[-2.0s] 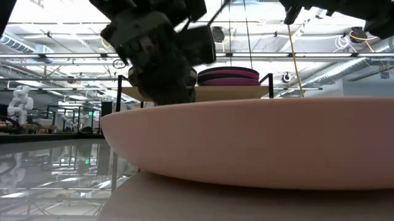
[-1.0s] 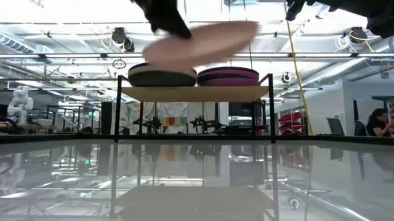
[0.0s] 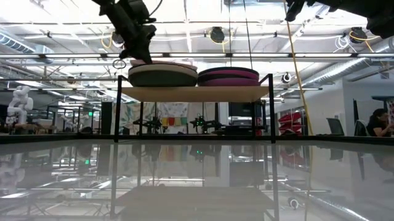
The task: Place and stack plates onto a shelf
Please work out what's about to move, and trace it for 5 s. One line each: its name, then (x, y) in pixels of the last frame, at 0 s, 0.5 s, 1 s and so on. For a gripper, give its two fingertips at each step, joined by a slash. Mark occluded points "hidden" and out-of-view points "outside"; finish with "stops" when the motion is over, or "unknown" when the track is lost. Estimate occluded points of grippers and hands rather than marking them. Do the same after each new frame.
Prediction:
robot's left gripper: (151, 66)/(151, 65) (148, 68)/(151, 65) (145, 31)/(148, 27) (130, 21)/(132, 17) (124, 46)/(126, 41) (125, 45)/(126, 40) (123, 41)/(124, 36) (118, 53)/(118, 48) (116, 63)/(116, 63) (115, 73)/(115, 73) (115, 72)/(115, 72)
robot's right gripper: outside outside outside (267, 8)/(265, 14) (274, 21)/(273, 26) (288, 11)/(285, 17) (300, 14)/(297, 20) (306, 47)/(303, 52) (310, 51)/(306, 56) (309, 59)/(305, 63) (308, 59)/(305, 64)

